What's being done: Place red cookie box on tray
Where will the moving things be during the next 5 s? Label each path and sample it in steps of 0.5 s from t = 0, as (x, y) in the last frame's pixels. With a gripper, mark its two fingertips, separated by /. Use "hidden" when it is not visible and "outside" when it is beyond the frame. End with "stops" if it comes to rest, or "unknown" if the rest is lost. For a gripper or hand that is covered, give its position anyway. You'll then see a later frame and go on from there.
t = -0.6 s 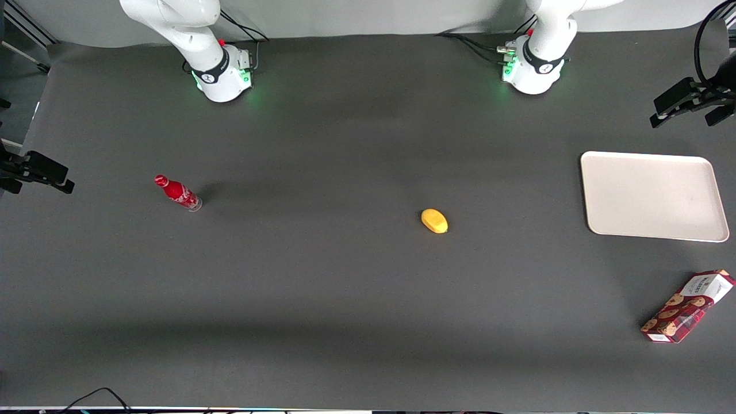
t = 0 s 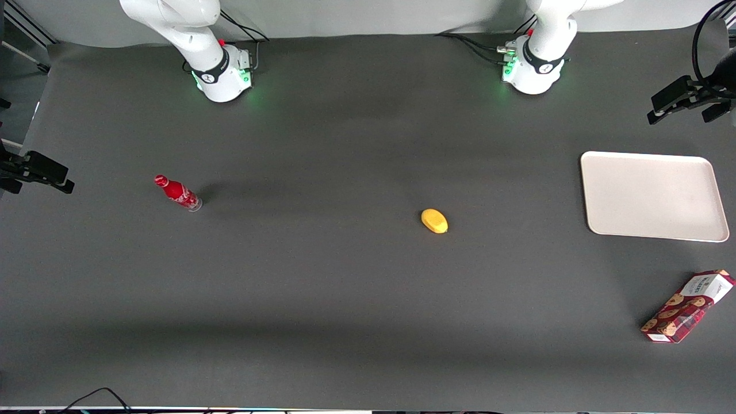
right gripper: (650, 120)/(705, 118) (666, 174)/(715, 183) (682, 228)/(724, 247) (697, 280)/(733, 309) (675, 291)/(710, 320) (668, 296)/(700, 322) (675, 294)/(698, 315) outside outside outside outside

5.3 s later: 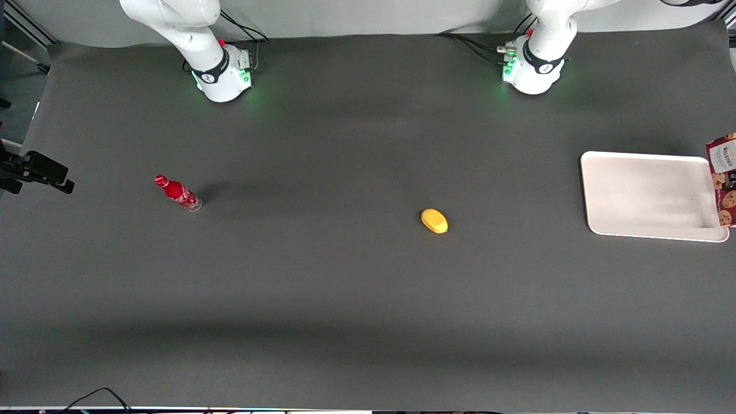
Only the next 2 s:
red cookie box: (730, 179) (719, 185) (715, 188) stops

